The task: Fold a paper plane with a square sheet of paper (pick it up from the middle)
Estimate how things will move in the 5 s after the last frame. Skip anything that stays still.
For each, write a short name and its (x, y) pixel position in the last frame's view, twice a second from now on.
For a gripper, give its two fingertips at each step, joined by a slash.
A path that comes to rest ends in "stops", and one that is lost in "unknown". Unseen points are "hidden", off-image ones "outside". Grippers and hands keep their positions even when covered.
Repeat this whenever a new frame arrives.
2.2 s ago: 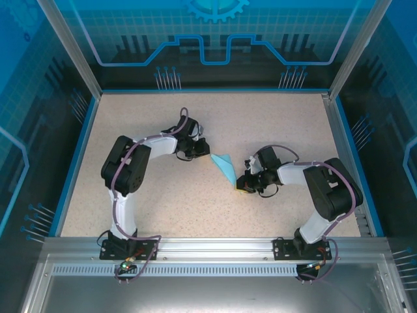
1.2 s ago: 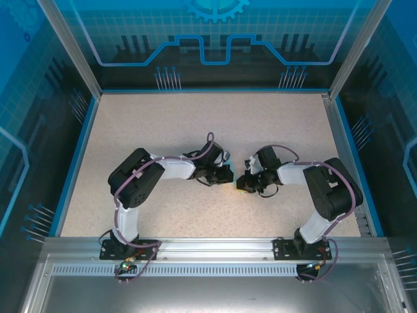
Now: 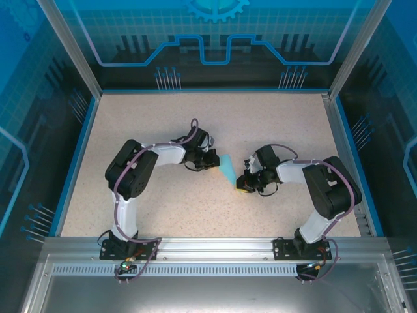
robot's left gripper: (217, 165)/(218, 165) (212, 158)/(212, 158) (207, 155)/(207, 155) (227, 166)/(228, 166) (232, 181)/(233, 181) (225, 173)/(226, 173) (209, 160)/(210, 159) (201, 154)/(205, 152) (214, 163)/(227, 162) (222, 168)/(237, 169) (220, 169)/(233, 170)
robot's right gripper: (236, 189)/(237, 190) (236, 190)/(237, 190) (236, 189)/(237, 190) (236, 190)/(237, 190) (236, 189)/(237, 190) (236, 189)/(237, 190) (236, 190)/(237, 190) (238, 182)/(245, 184) (245, 171)/(262, 174) (255, 178)/(275, 182) (257, 179)/(278, 183)

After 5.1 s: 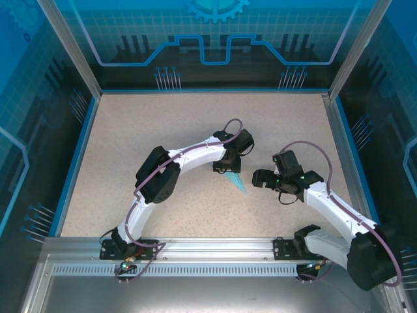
light blue paper plane: (229, 171) (226, 171) (227, 171) (228, 171) (228, 171) (228, 171) (228, 171) (228, 171) (230, 166) (234, 160) (232, 171)
robot's left gripper: (220, 169)/(232, 170) (221, 171)/(230, 171) (216, 174)/(228, 174) (217, 177)/(227, 176) (216, 173)/(227, 170) (217, 171)/(230, 168) (222, 169)/(235, 166) (220, 173)/(228, 171) (222, 168)/(222, 168) (226, 158)/(226, 158) (228, 170)/(228, 170)
robot's right gripper: (257, 179)/(278, 183) (257, 179)/(279, 183) (257, 180)/(278, 184) (257, 182)/(278, 186) (257, 182)/(278, 186) (257, 182)/(278, 187) (257, 182)/(278, 187) (257, 182)/(278, 187) (257, 183)/(278, 187) (251, 176)/(272, 180) (240, 178)/(253, 180)

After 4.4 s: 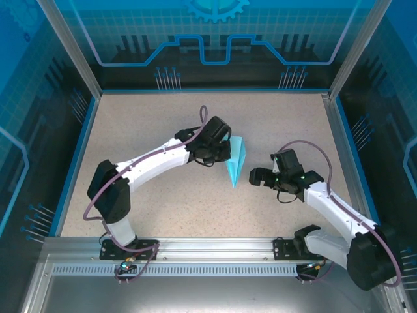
light blue paper plane: (234, 157) (232, 169) (231, 179) stops
robot's left gripper: (225, 155)/(225, 155) (228, 168)/(228, 168) (224, 176)/(224, 176) (221, 178)/(221, 178) stops
robot's right gripper: (253, 177)/(274, 182) (243, 176)/(257, 179) (229, 178)/(239, 179) (226, 179)/(237, 180) (226, 175)/(238, 175) (224, 181)/(237, 180) (223, 185)/(236, 184) (226, 189)/(238, 190) (227, 193)/(238, 193) stops

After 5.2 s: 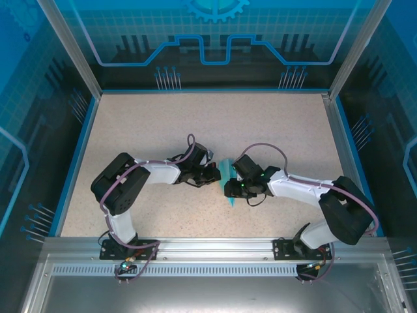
light blue paper plane: (228, 180) (228, 180) (228, 180) (228, 179) (229, 177) (230, 175) (231, 174) (230, 174) (230, 174) (230, 174) (227, 160)
robot's left gripper: (220, 178)/(220, 178) (220, 178)/(220, 178) (219, 179)/(221, 178) (199, 170)/(208, 165) (186, 176)/(198, 171) (186, 177)/(197, 171) (186, 178)/(197, 172) (186, 178)/(198, 173) (186, 179)/(198, 174) stops
robot's right gripper: (227, 192)/(235, 193) (226, 193)/(234, 193) (226, 189)/(231, 188) (226, 186)/(231, 186) (225, 185)/(234, 185) (229, 182)/(234, 181) (229, 179)/(234, 179) (228, 177)/(233, 177) (223, 179)/(233, 178) (228, 180)/(232, 180) (231, 179)/(231, 179)

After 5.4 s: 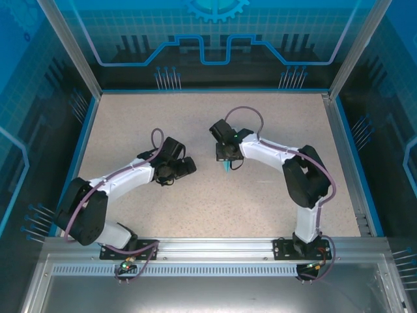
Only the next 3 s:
robot's left gripper: (171, 178)/(190, 169) (168, 180)/(188, 171) (168, 180)/(188, 171) (168, 180)/(188, 172) (153, 161)/(175, 152) (122, 162)/(144, 154) (131, 151)/(153, 149)
robot's right gripper: (227, 155)/(227, 155) (226, 149)/(227, 149) (225, 151)/(228, 151) (222, 148)/(230, 148) (243, 126)/(268, 128) (290, 157)/(314, 162) (277, 146)/(300, 146)

